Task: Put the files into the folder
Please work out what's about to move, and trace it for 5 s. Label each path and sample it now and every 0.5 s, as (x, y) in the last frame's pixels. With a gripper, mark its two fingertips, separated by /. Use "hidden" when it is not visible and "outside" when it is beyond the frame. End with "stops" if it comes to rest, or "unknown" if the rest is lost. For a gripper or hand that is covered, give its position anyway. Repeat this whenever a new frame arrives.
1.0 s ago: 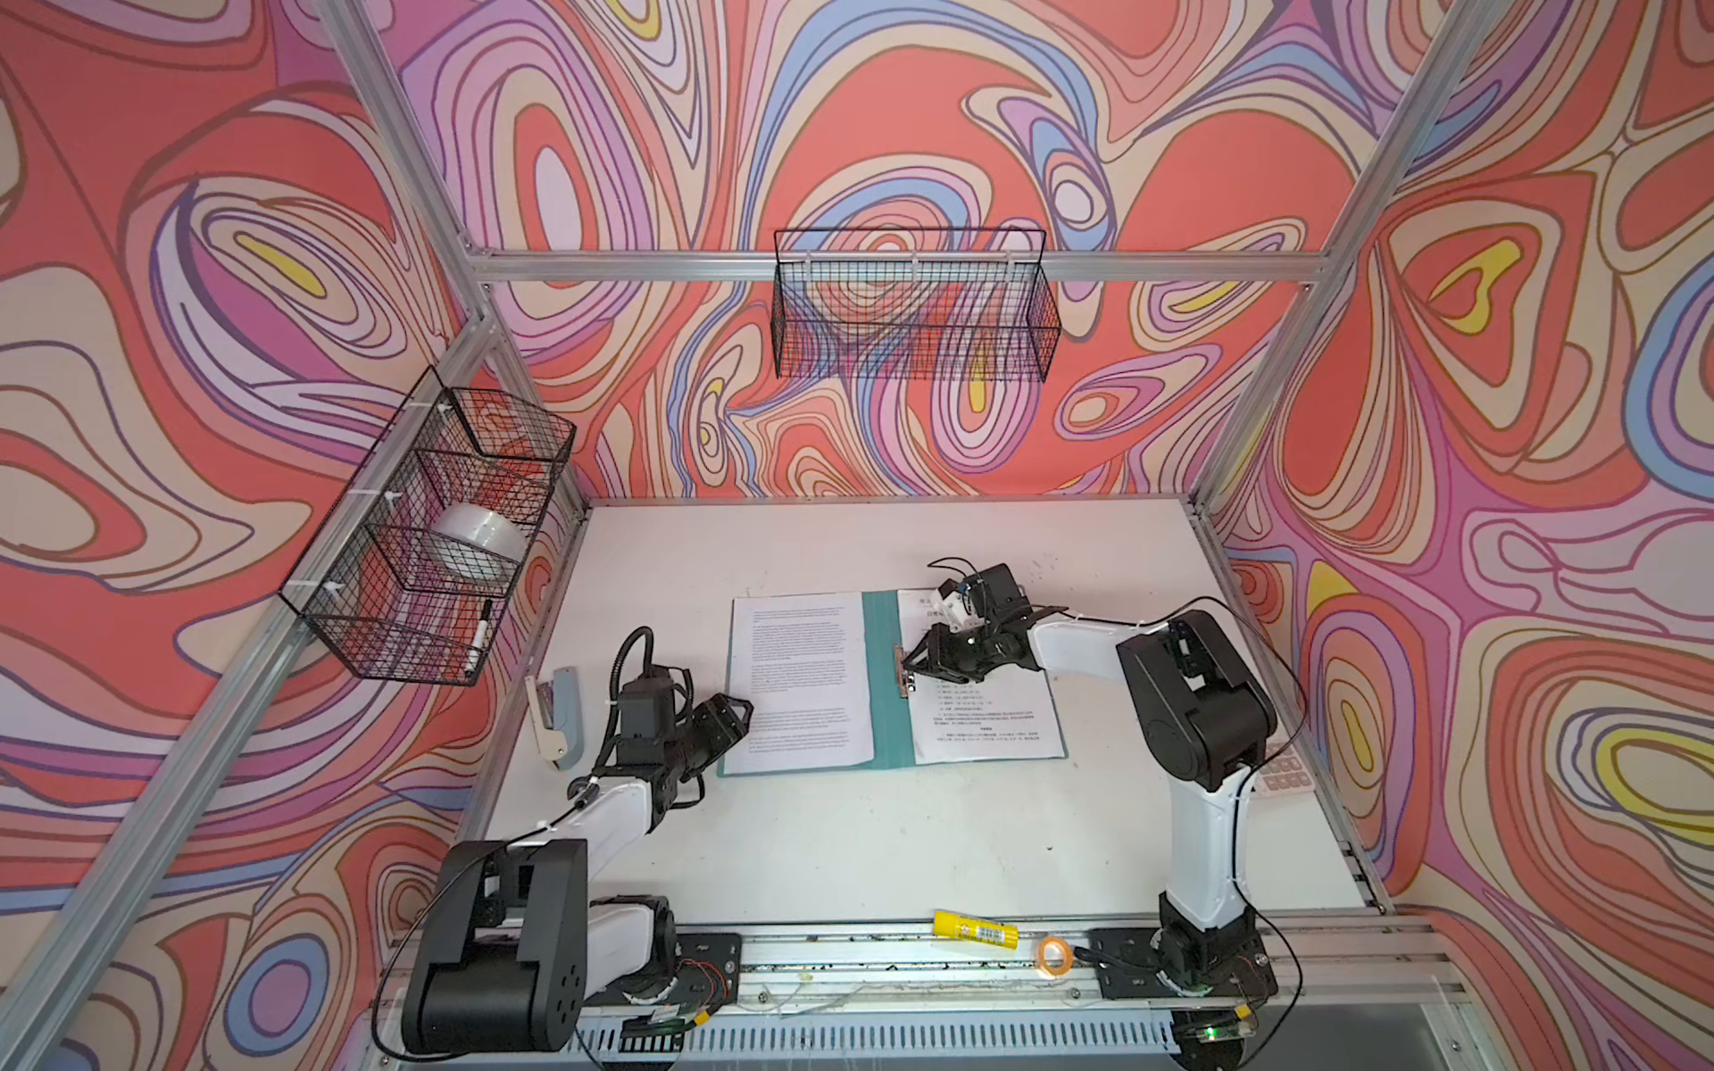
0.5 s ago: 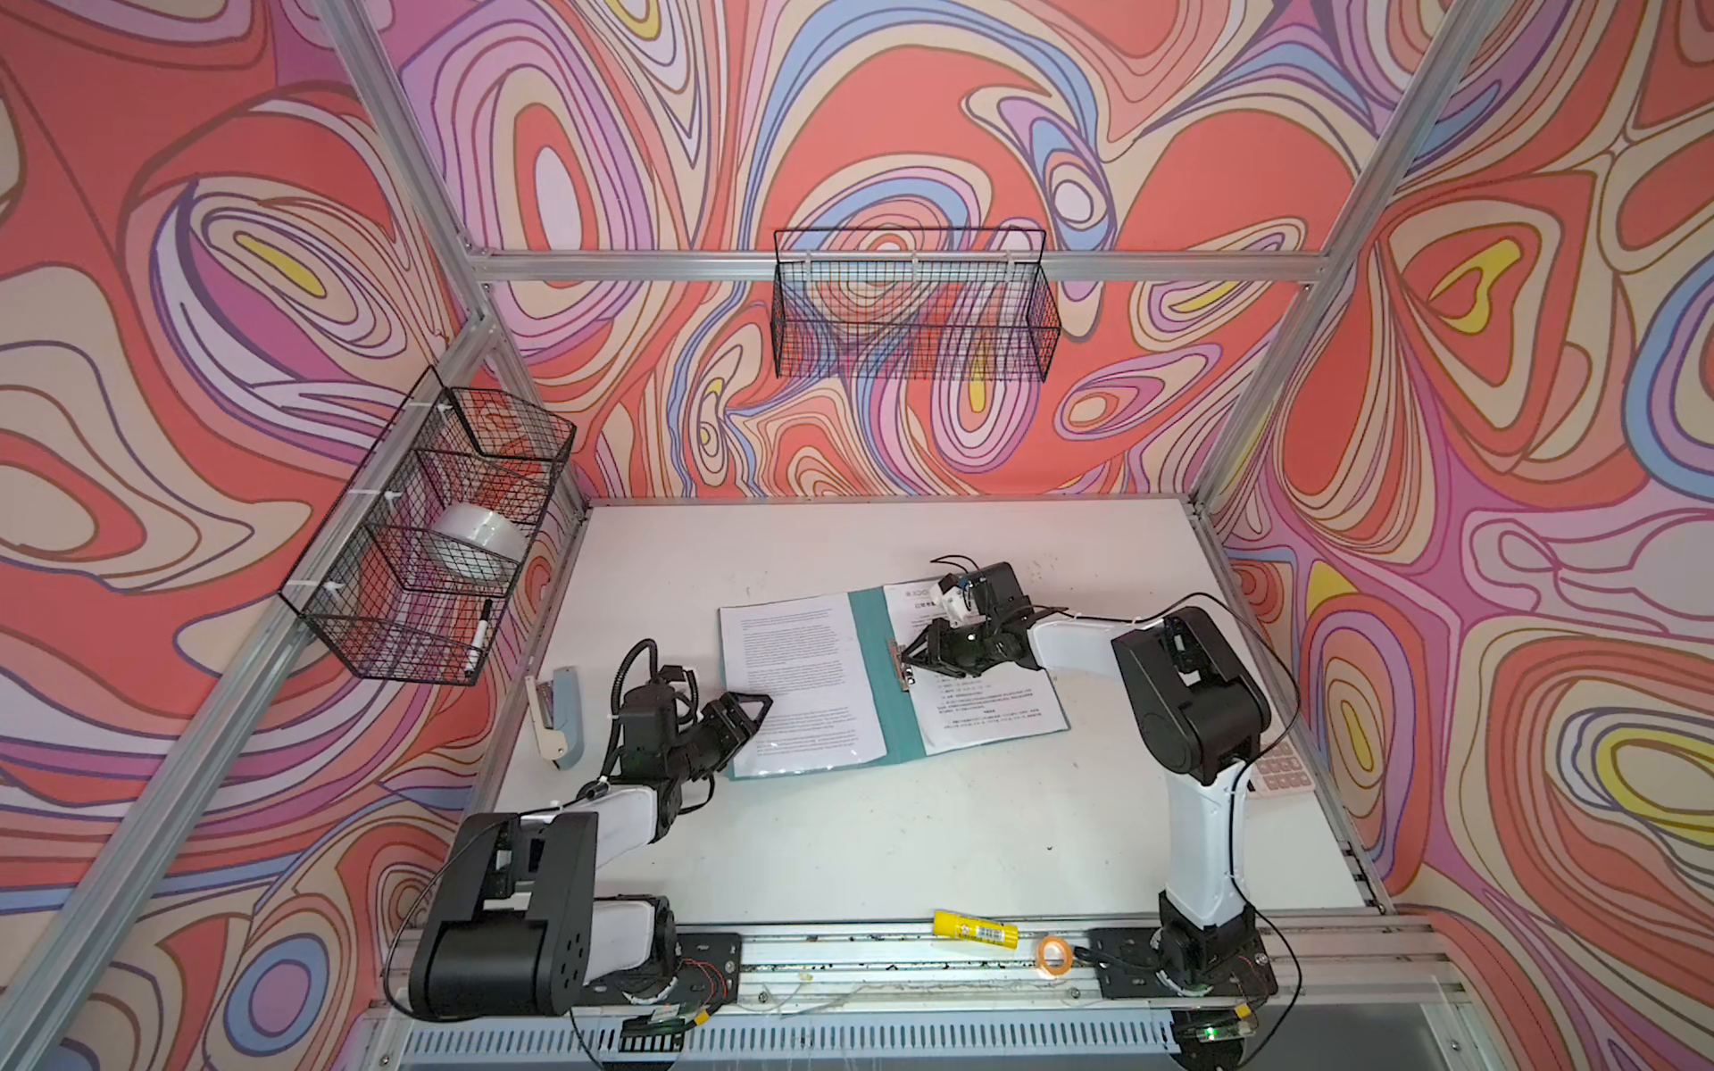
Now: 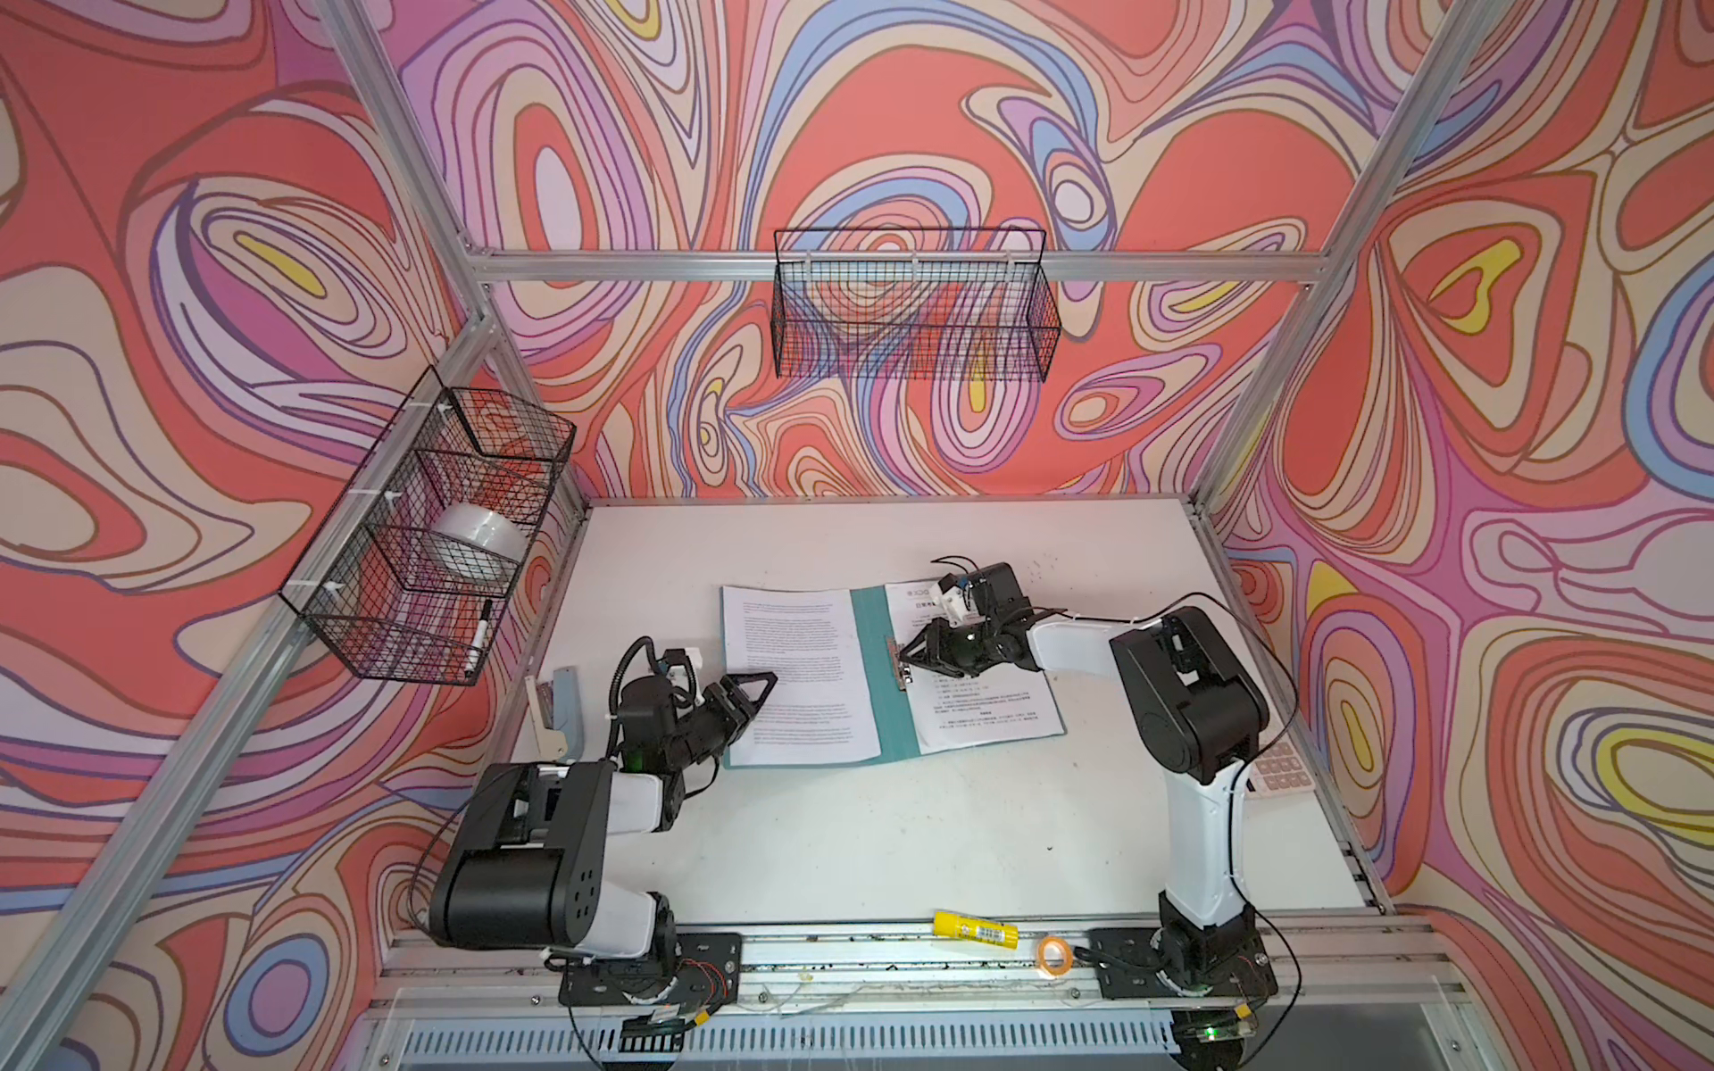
teal folder: (889, 675) (889, 665) (922, 664) (945, 666) (945, 664) (950, 670) (951, 677) (951, 677) (943, 677) stops
white printed sheet: (798, 677) (803, 645) (838, 640) (873, 637) hidden hidden hidden hidden hidden hidden hidden
robot's left gripper: (762, 700)/(775, 679) (762, 645)/(781, 629) (832, 626)/(855, 613) (874, 641)/(904, 625) (882, 640)/(914, 625) (896, 645)/(927, 630) (876, 648)/(916, 637) (861, 654)/(907, 647) (854, 656)/(900, 650) (811, 646)/(859, 633) (736, 631)/(798, 623)
robot's right gripper: (899, 660)/(909, 664) (892, 666)/(902, 671) (893, 666)/(903, 671) (891, 666)/(901, 671) (903, 659)/(915, 664) (1034, 619)/(1053, 624) (1035, 630)/(1055, 634) (1014, 662)/(1035, 666) (1000, 659)/(1018, 663) (989, 653)/(1008, 659) (1017, 579)/(1077, 589)

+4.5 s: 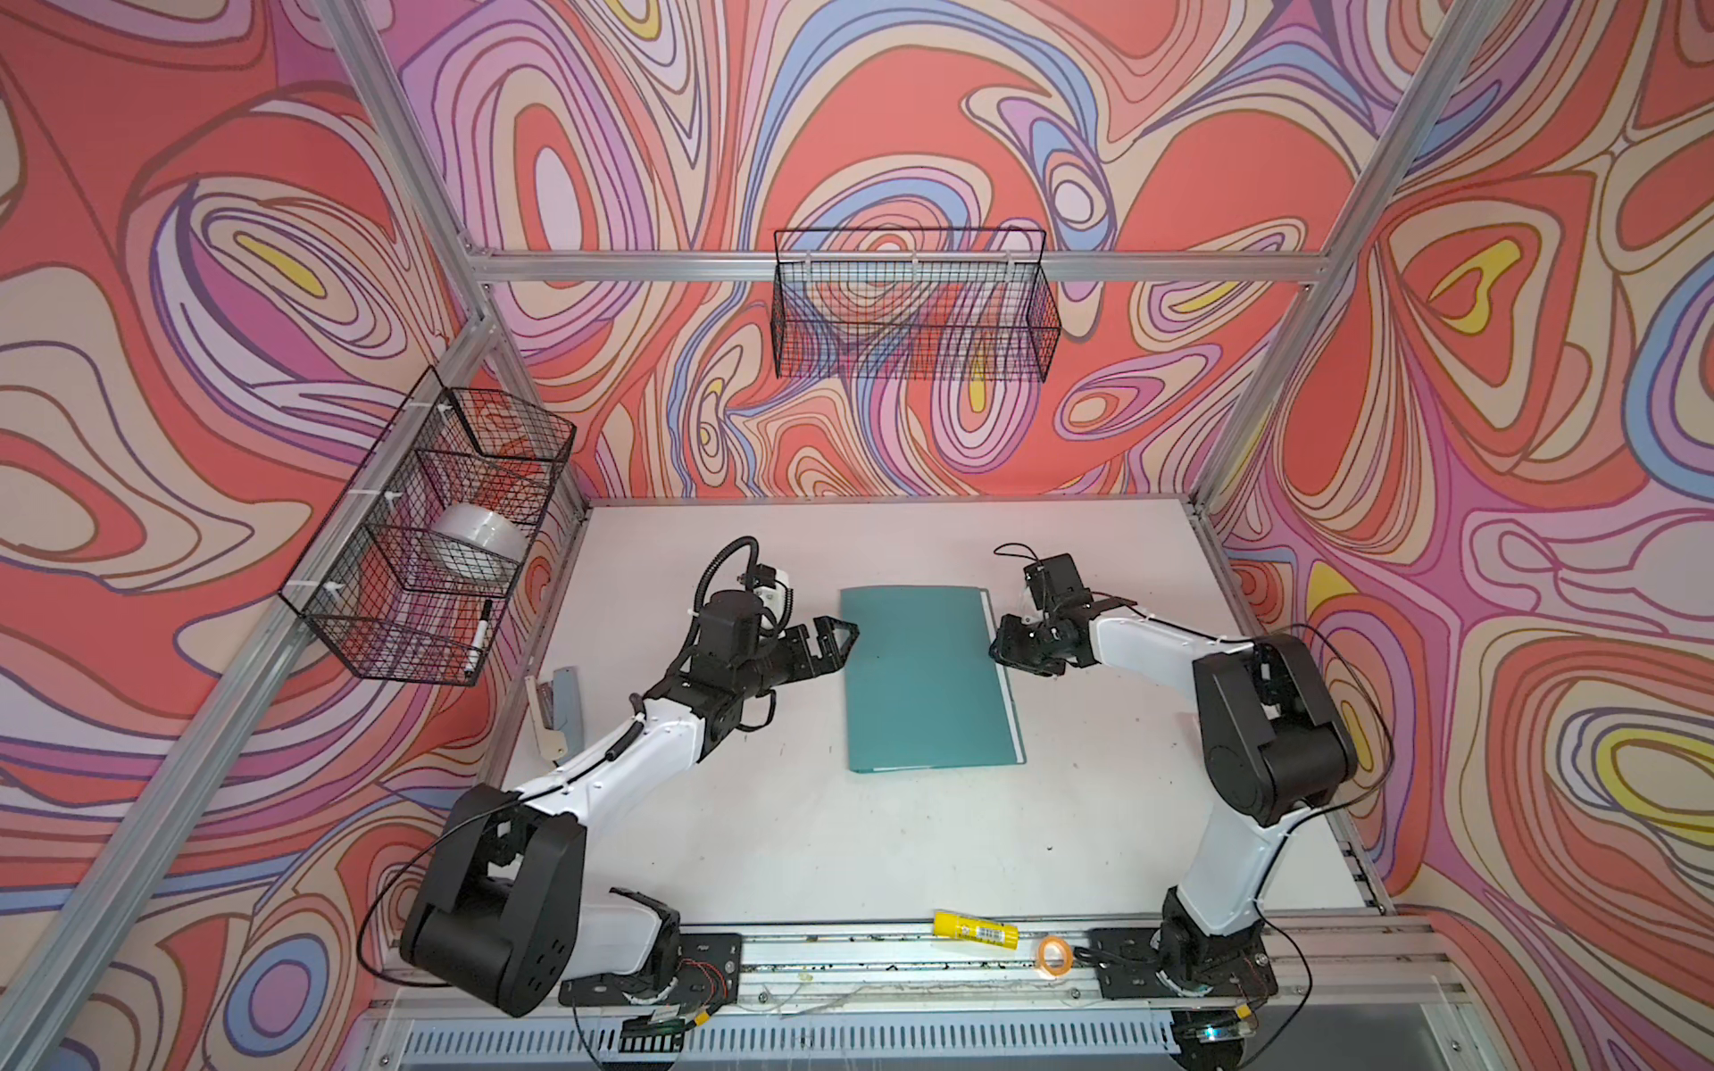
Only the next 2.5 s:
robot's left gripper: (807, 644)/(856, 631) (727, 634)/(791, 626) (626, 685)/(694, 670) (636, 663)/(703, 652) (639, 659)/(705, 649) (644, 647)/(710, 638)
robot's right gripper: (991, 651)/(1011, 657) (1020, 579)/(1080, 590) (1014, 607)/(1075, 612) (1067, 628)/(1133, 632) (1099, 618)/(1163, 629) (1091, 612)/(1153, 621)

